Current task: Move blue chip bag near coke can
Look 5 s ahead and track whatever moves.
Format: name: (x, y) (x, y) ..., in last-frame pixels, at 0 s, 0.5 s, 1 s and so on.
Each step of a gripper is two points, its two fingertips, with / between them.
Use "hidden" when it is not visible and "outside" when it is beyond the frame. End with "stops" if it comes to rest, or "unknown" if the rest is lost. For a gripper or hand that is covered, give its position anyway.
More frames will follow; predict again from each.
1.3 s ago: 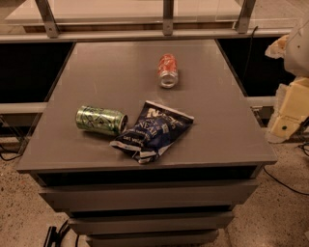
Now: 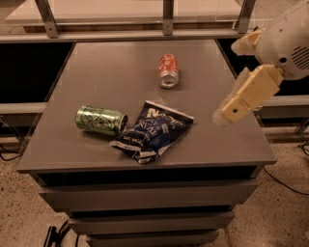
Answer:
blue chip bag: (152, 131) (152, 131) (152, 131) (152, 131) (152, 131) (152, 131) (149, 130) (140, 131) (138, 133) (143, 132) (153, 118)
green can: (101, 121) (101, 121) (101, 121) (101, 121) (101, 121) (101, 121) (100, 118) (99, 112) (106, 103) (114, 96) (123, 88)
robot gripper: (217, 121)/(233, 47) (214, 118)/(230, 45) (204, 124)/(222, 53) (192, 134)/(212, 65) (179, 143)/(202, 78) (167, 151)/(189, 90) (155, 155)/(174, 101) (145, 152)/(158, 112) (148, 145)/(155, 117) (155, 140)/(161, 119) (165, 124)/(170, 106)

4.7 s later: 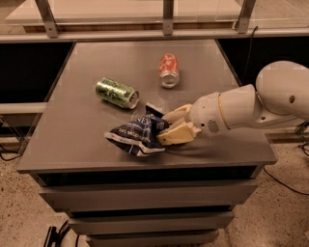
blue chip bag: (144, 132) (157, 111) (170, 90) (181, 72) (186, 60) (190, 53) (192, 53) (195, 52) (198, 49) (201, 48) (205, 61)
green can: (117, 93) (126, 85) (134, 78) (140, 72) (142, 70) (143, 69) (143, 69) (143, 69) (143, 69) (143, 69) (136, 72)
robot gripper: (158, 138)/(162, 119) (169, 116)/(174, 99) (181, 94)/(186, 80) (190, 75)/(196, 63) (195, 63)/(201, 53) (198, 55)/(204, 47) (199, 56)/(205, 48) (201, 55)/(206, 48) (203, 53)/(208, 47) (205, 52)/(211, 46) (200, 52)/(209, 47)

